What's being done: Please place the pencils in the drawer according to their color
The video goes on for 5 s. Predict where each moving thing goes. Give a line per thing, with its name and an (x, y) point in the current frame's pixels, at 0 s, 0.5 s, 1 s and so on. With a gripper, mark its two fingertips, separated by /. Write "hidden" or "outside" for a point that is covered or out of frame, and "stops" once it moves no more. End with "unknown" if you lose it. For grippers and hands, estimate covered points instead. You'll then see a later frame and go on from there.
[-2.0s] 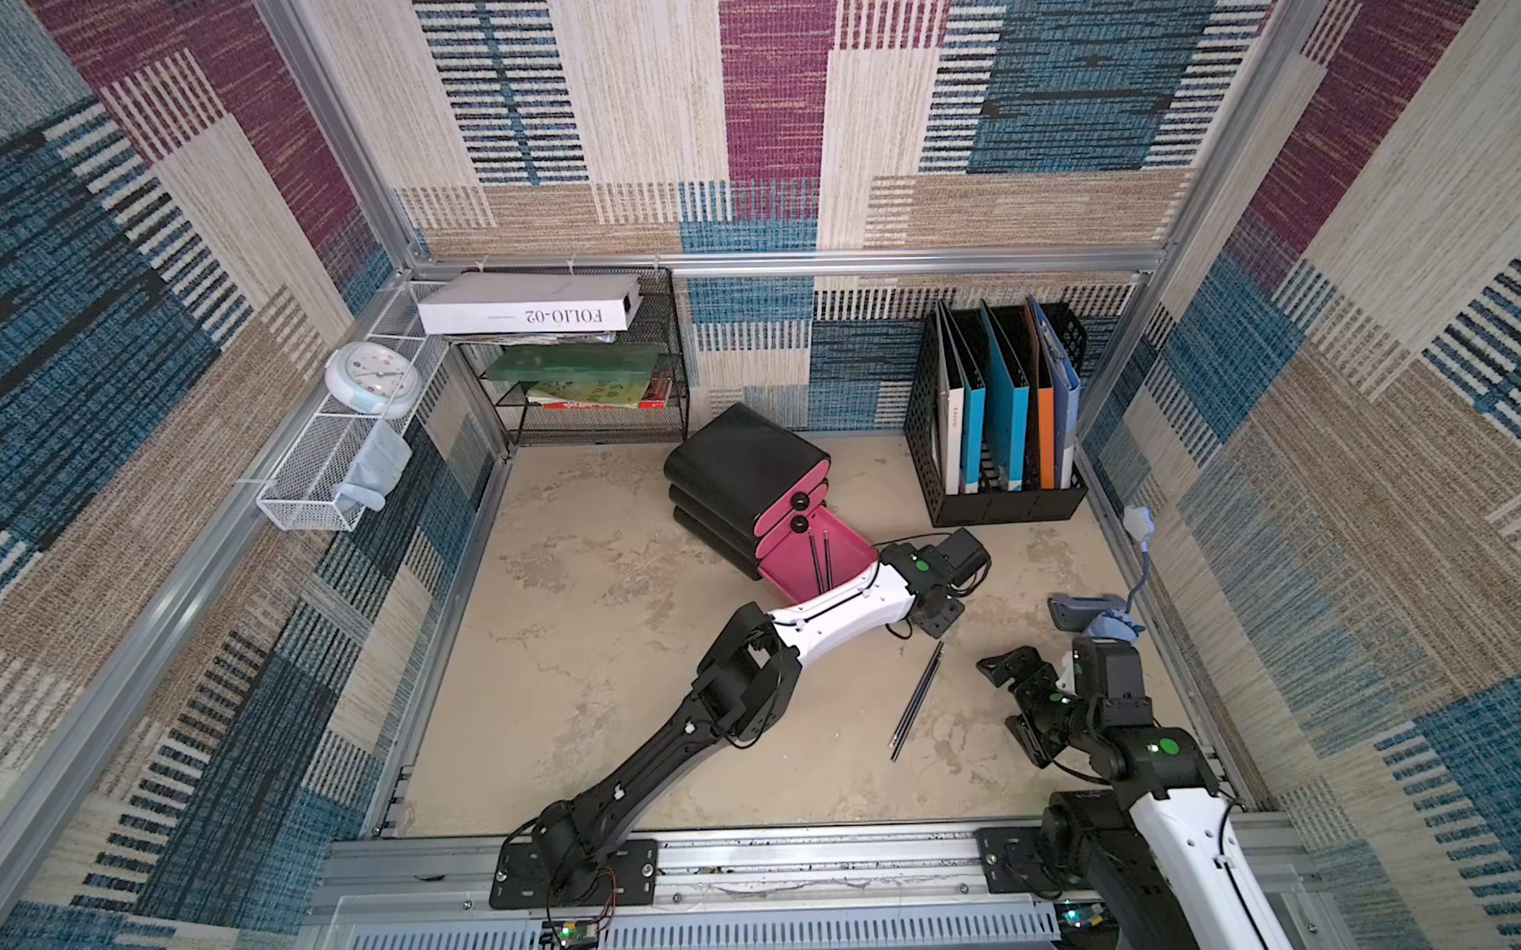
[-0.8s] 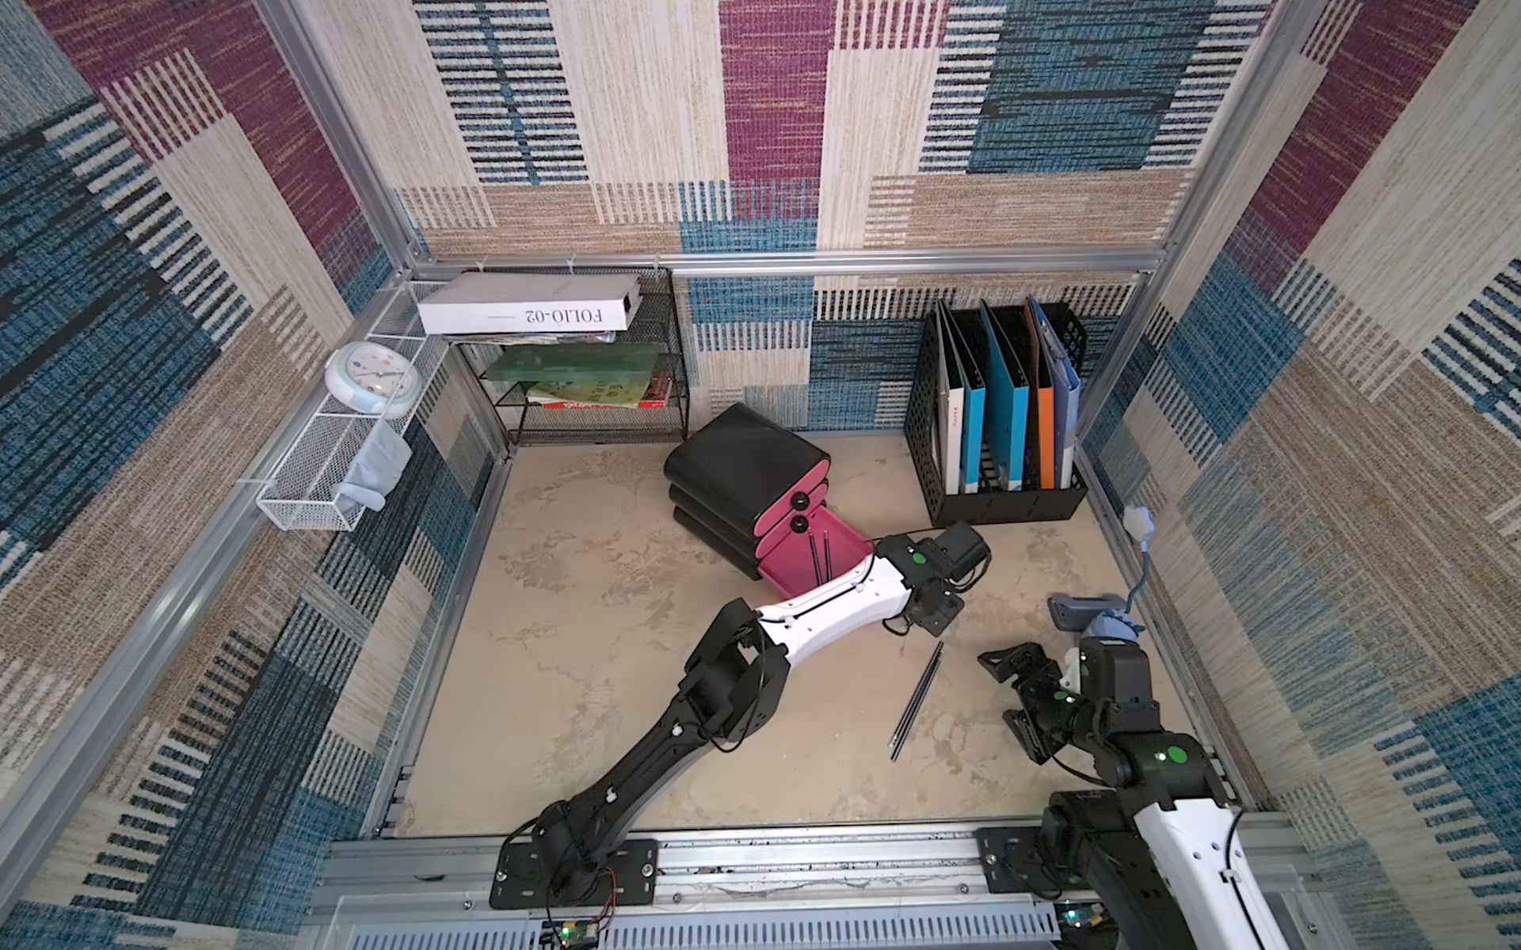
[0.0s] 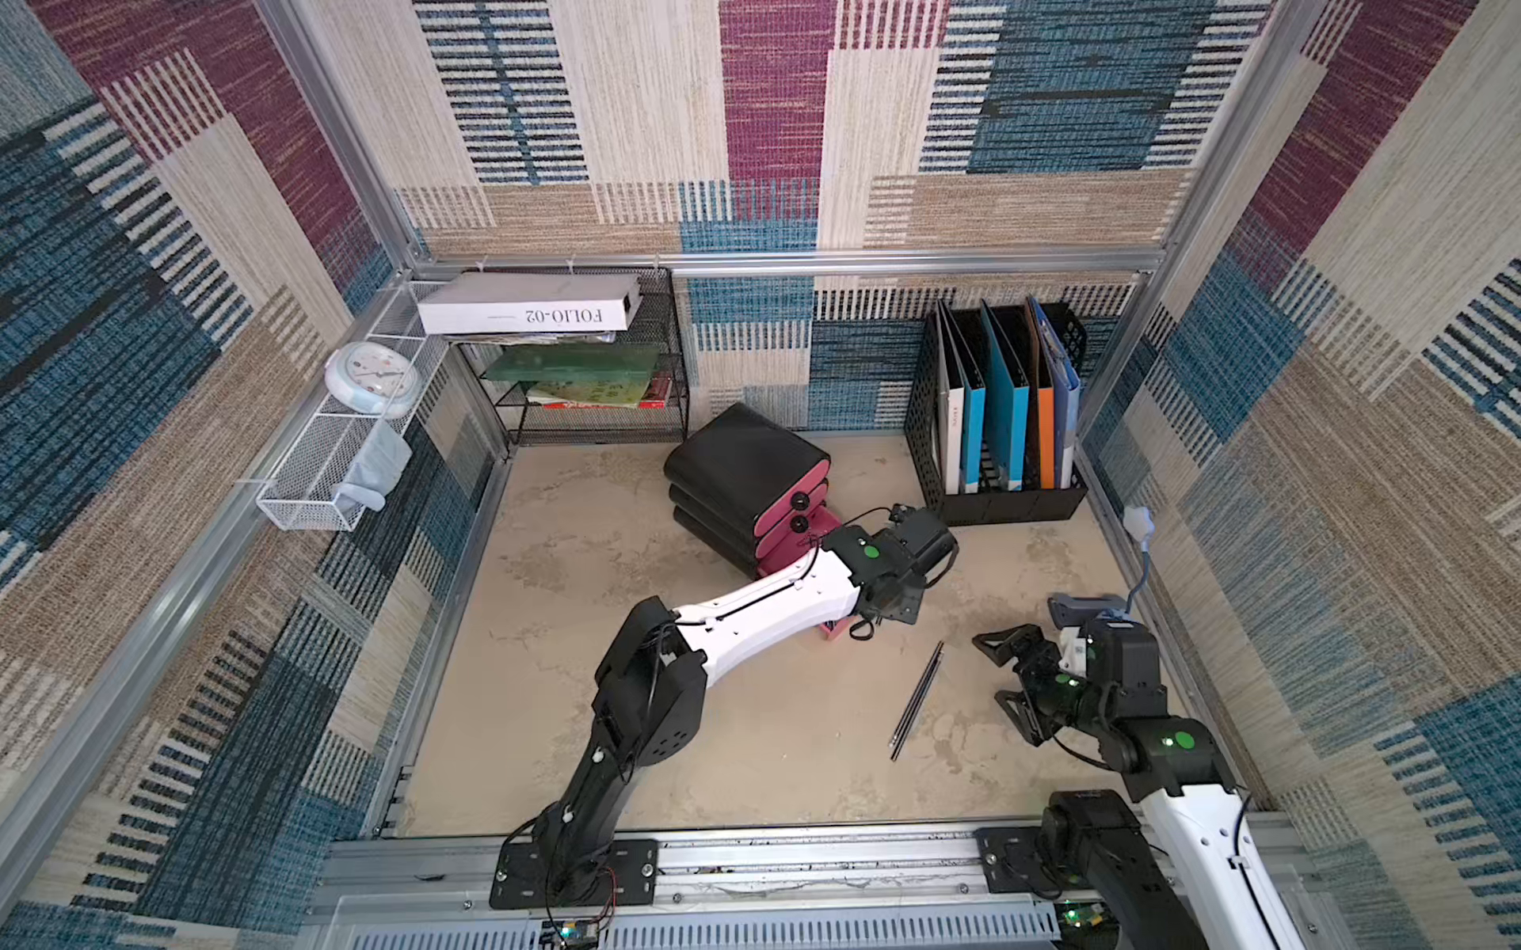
robot's left gripper: (886, 595)/(888, 596) (827, 587)/(829, 587) (825, 578)/(828, 578) (829, 573)/(832, 573) (829, 566)/(853, 564) (855, 582)/(883, 585) (880, 653)/(907, 668) (890, 691)/(916, 711) (888, 699)/(913, 719) (886, 694)/(909, 713) (880, 691)/(900, 707)

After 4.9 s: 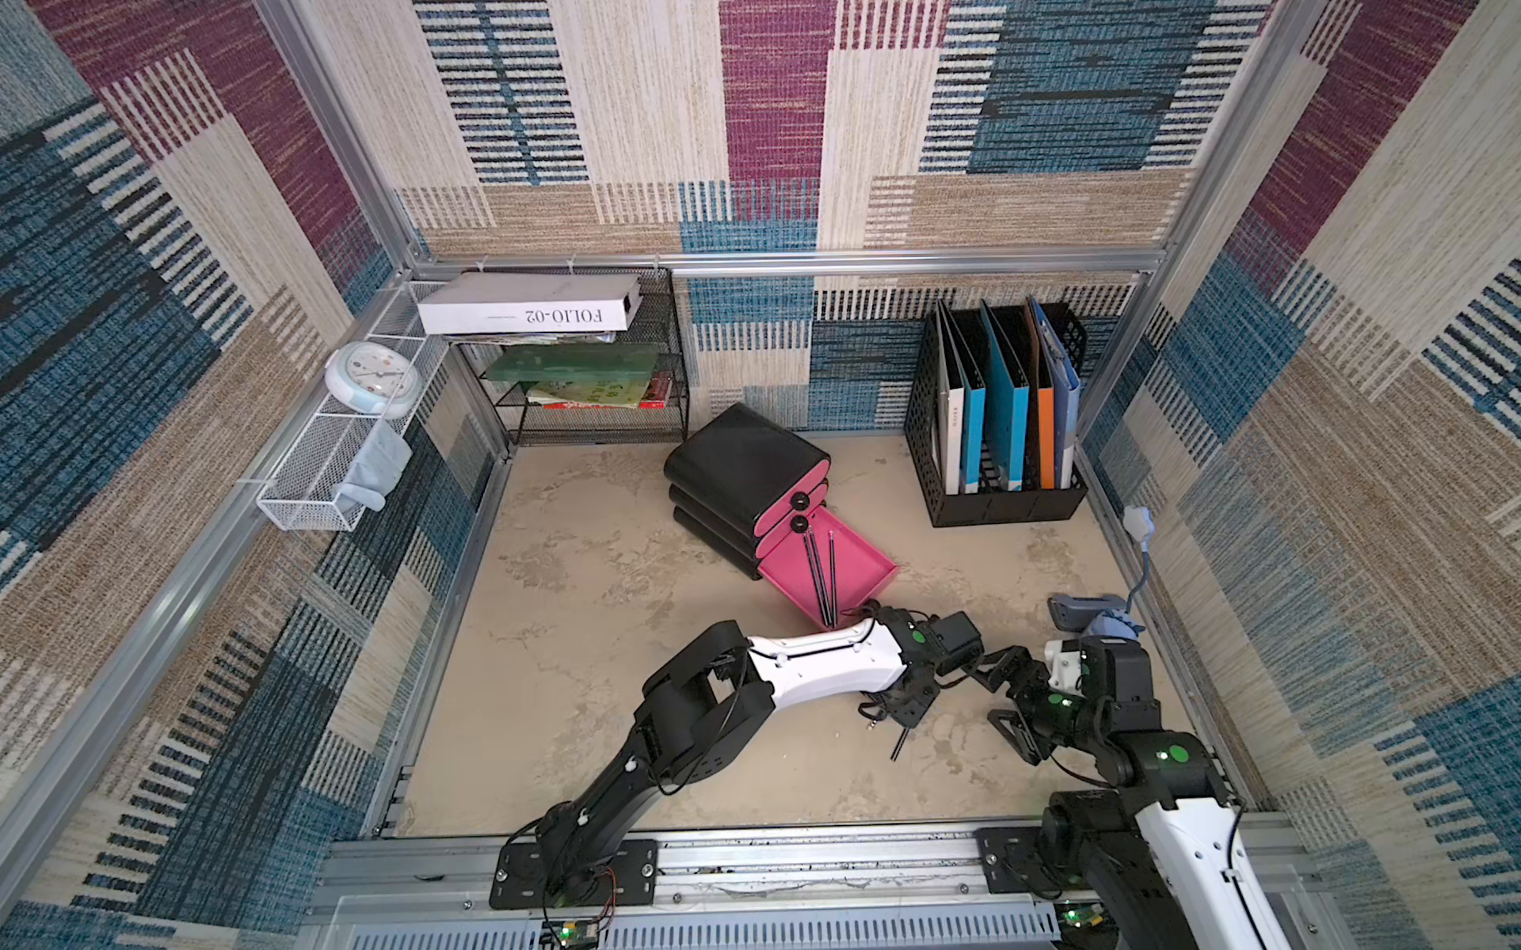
dark pencil: (905, 686) (903, 686) (898, 679) (889, 651) (865, 601) (839, 577) (828, 576) (817, 575) stops
robot's left gripper: (879, 691)/(901, 708) (884, 695)/(895, 703) (885, 696)/(888, 698) (882, 667)/(885, 668) (860, 614)/(863, 615) (839, 590)/(842, 589) (837, 577)/(840, 576) (826, 572)/(834, 571) (822, 572)/(849, 568) (864, 566)/(893, 564) (885, 628)/(917, 640)
robot's right gripper: (964, 664)/(988, 715) (964, 664)/(988, 715) (964, 662)/(988, 713) (963, 658)/(988, 712) (967, 636)/(995, 688) (967, 629)/(995, 679) (967, 621)/(995, 672) (966, 621)/(993, 671) (961, 620)/(986, 670) (959, 627)/(983, 676) (960, 633)/(985, 683)

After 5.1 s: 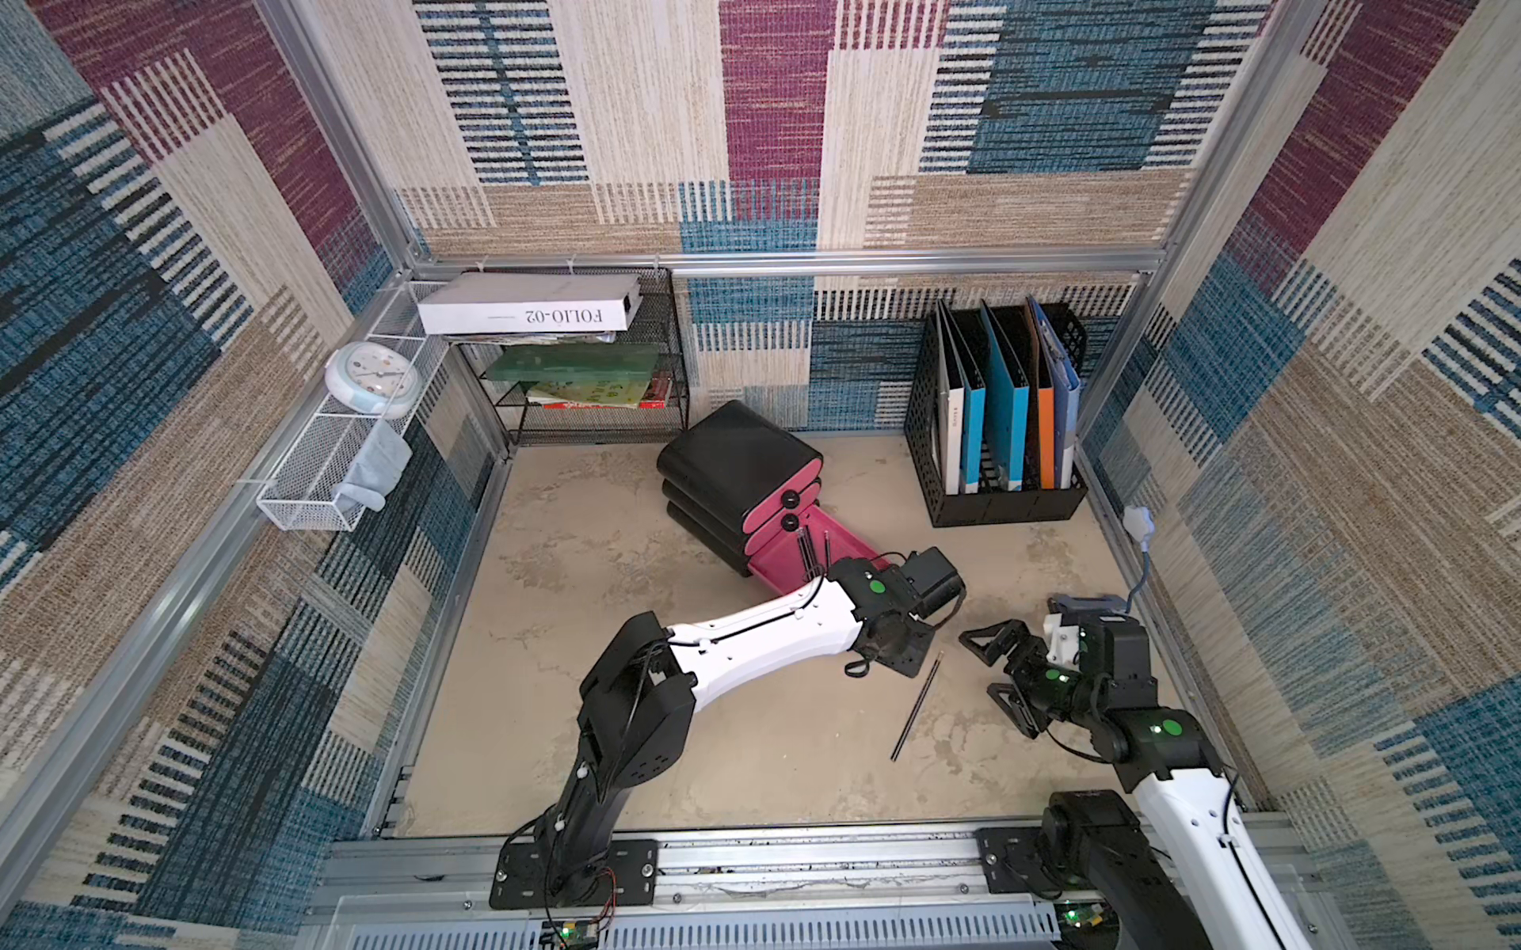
dark pencil: (915, 710) (915, 710) (915, 710) (915, 710) (911, 703) (894, 680) (864, 618) (831, 579) (816, 575) stops
robot's left gripper: (881, 643)/(912, 657) (896, 680)/(925, 700) (902, 699)/(929, 722) (905, 704)/(930, 728) (904, 711)/(909, 716) (890, 705)/(892, 707) (862, 614)/(864, 614) (831, 579)/(834, 579) (818, 572)/(834, 568) (840, 564)/(875, 560) (771, 473)/(811, 471)
robot's right gripper: (962, 636)/(988, 688) (969, 645)/(996, 699) (971, 650)/(999, 706) (978, 661)/(1010, 718) (978, 660)/(1009, 718) (976, 630)/(1003, 686) (971, 613)/(995, 668) (964, 604)/(987, 659) (959, 601)/(981, 655) (952, 605)/(971, 658) (896, 594)/(920, 640)

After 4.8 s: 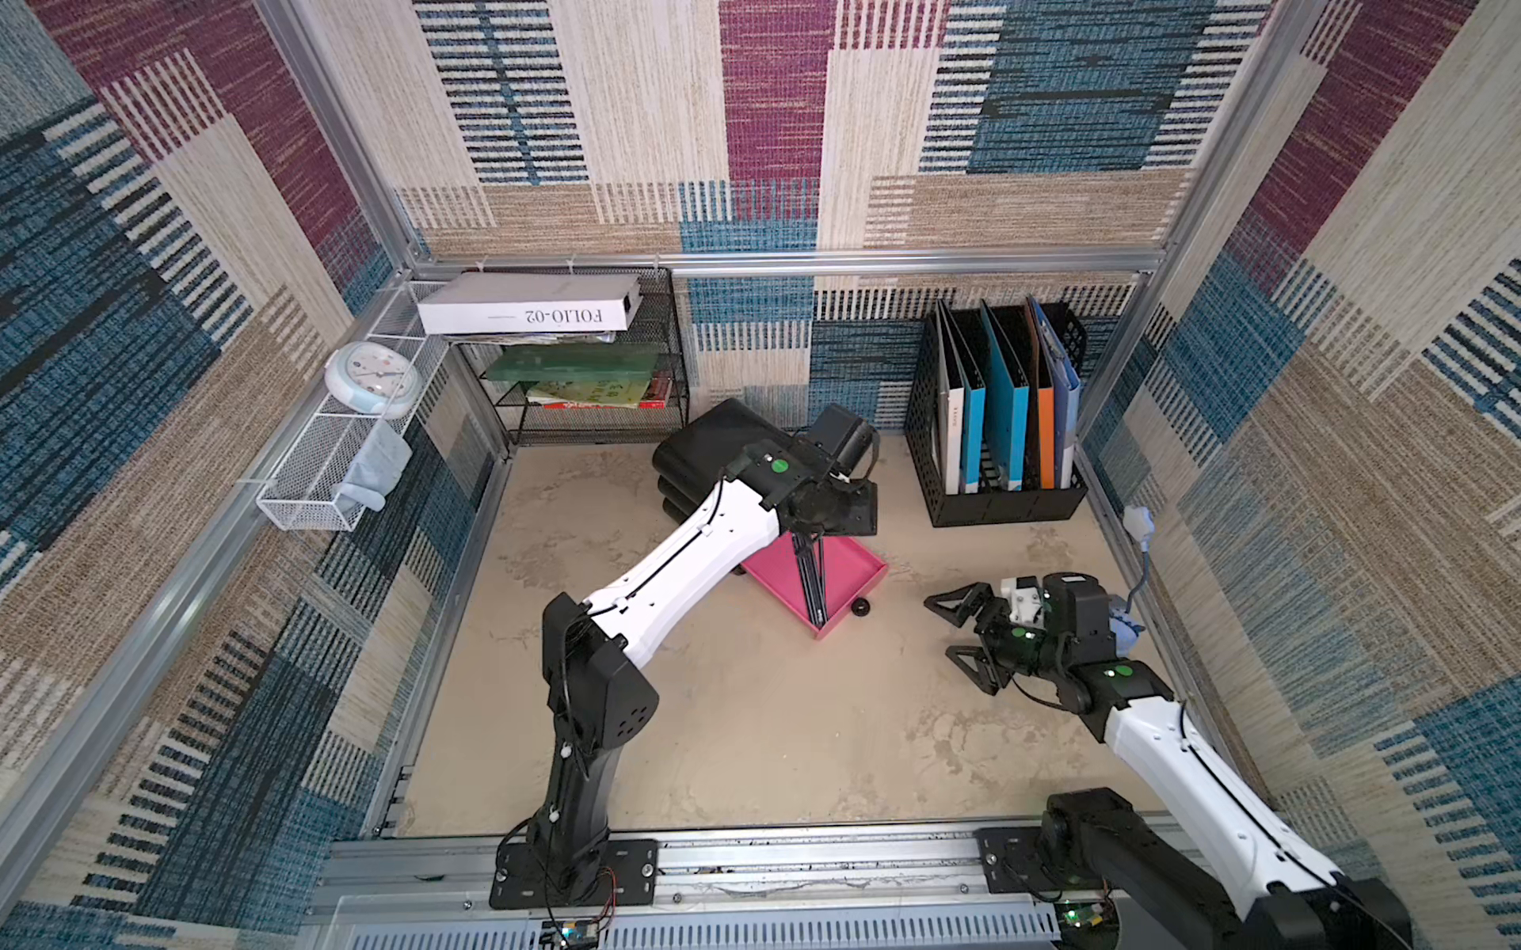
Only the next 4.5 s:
pink drawer with black knob: (813, 570) (813, 570) (801, 560) (763, 530) (755, 524) (746, 519) stops
dark pencil: (808, 575) (808, 575) (799, 565) (763, 532) hidden hidden hidden hidden hidden hidden
dark pencil: (813, 575) (813, 575) (803, 565) (765, 532) hidden hidden hidden hidden hidden hidden
dark pencil: (803, 579) (803, 579) (794, 570) (758, 534) hidden hidden hidden hidden hidden hidden
dark pencil: (822, 579) (822, 579) (810, 570) (772, 534) hidden hidden hidden hidden hidden hidden
robot's left gripper: (831, 518)/(872, 517) (719, 444)/(756, 442) (715, 441)/(747, 440) (726, 441)/(755, 439) (731, 443)/(757, 439) (738, 443)/(762, 439) (731, 432)/(766, 427) (591, 547)/(662, 550) (566, 592)/(628, 589) (570, 575)/(628, 569)
robot's right gripper: (927, 601)/(947, 649) (875, 582)/(902, 624) (827, 544)/(854, 581) (802, 504)/(815, 541) (800, 492)/(800, 526) (798, 489)/(792, 525) (841, 457)/(838, 490) (967, 463)/(1020, 483) (1001, 534)/(1062, 548) (994, 560)/(1056, 567)

